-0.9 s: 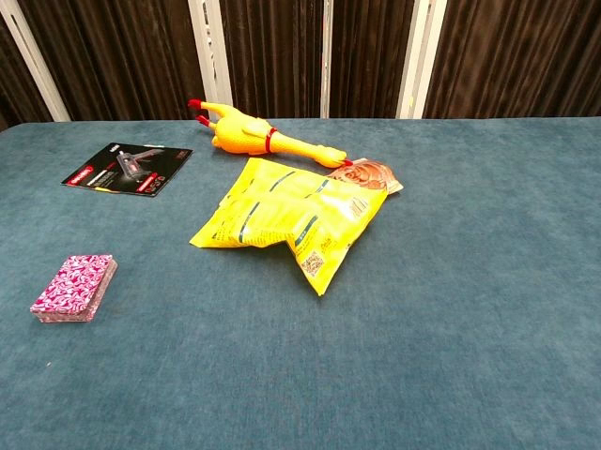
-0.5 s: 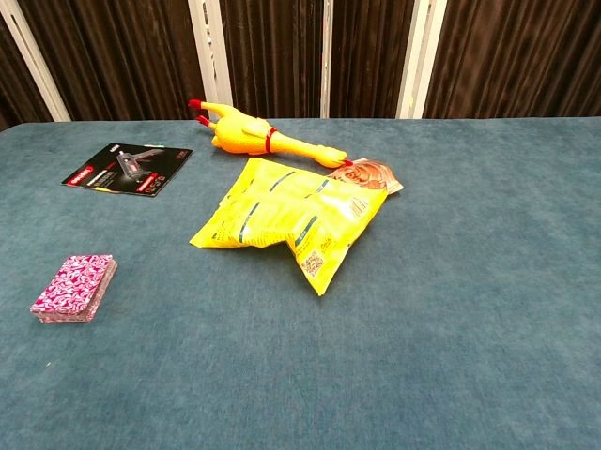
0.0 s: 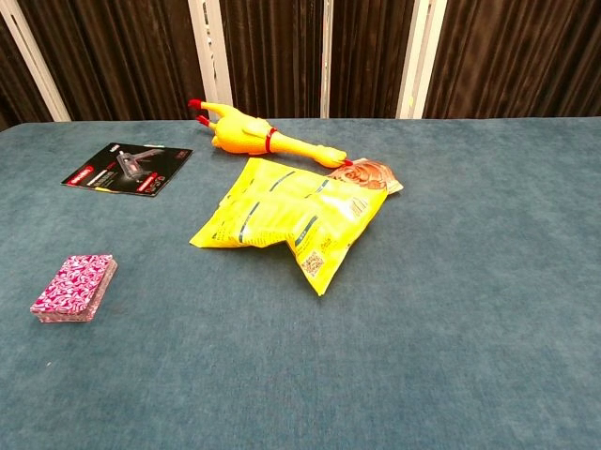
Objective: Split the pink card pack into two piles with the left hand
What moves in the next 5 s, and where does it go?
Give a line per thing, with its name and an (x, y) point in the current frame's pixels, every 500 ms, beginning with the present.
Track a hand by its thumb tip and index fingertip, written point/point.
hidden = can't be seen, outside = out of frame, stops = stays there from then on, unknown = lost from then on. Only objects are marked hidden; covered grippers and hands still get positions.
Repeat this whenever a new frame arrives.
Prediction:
pink patterned card stack: (74, 285) (74, 285) (75, 283) (83, 282) (76, 256) (36, 259) (10, 279) (10, 287) stops
left robot hand: outside (0, 305)/(40, 225) (44, 317)/(95, 237) (59, 318)/(99, 253) (53, 291)/(92, 227) (19, 294)/(54, 230) (0, 313)/(27, 246) (0, 314)/(40, 232) (34, 324)/(85, 240) (63, 323)/(109, 243) (68, 318)/(104, 252)

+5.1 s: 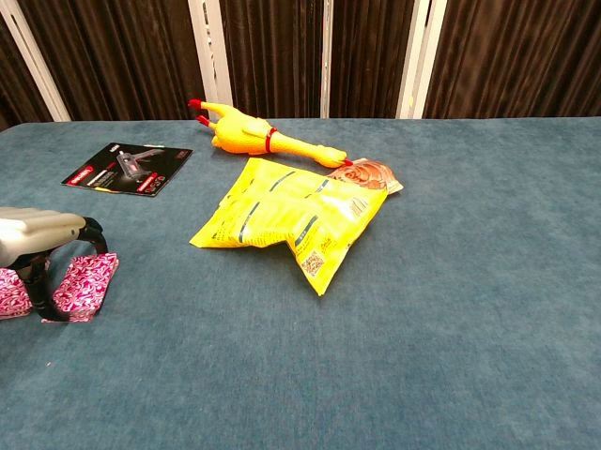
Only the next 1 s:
pink patterned card stack: (85, 283) (88, 275) (127, 268)
left robot hand: (69, 317)/(103, 253) (71, 308)/(108, 245) (111, 303)/(146, 237)

